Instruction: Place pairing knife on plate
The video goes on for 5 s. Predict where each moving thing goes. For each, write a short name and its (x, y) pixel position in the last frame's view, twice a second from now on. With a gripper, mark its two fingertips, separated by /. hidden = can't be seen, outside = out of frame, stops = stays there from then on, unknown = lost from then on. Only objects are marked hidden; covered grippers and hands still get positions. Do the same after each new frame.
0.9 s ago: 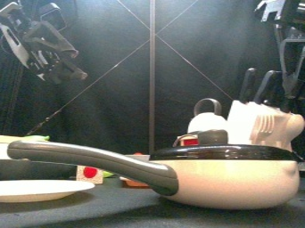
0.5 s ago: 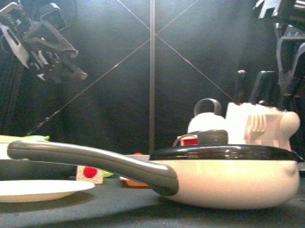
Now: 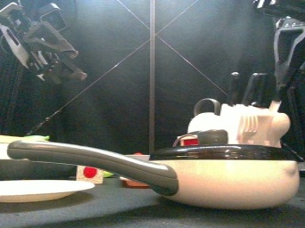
black-handled paring knife: (273, 107) (279, 89) (286, 72) (293, 56) (290, 44) (253, 44) (215, 43) (193, 71) (184, 104) (173, 117) (162, 134)
left gripper: (77, 54)/(86, 76) (77, 54)/(86, 76) (77, 54)/(86, 76) (76, 55)/(86, 77) (76, 55)/(85, 78) (76, 56)/(85, 78) (75, 56)/(85, 78) (75, 57)/(84, 79) (74, 59)/(83, 81) stops
right gripper: (278, 87)/(285, 89) (286, 66)/(293, 69) (293, 45)/(301, 48) outside outside outside (214, 26)/(221, 29) (204, 55)/(210, 58) (195, 90)/(201, 94) (183, 104)/(189, 108) (170, 122)/(177, 126)

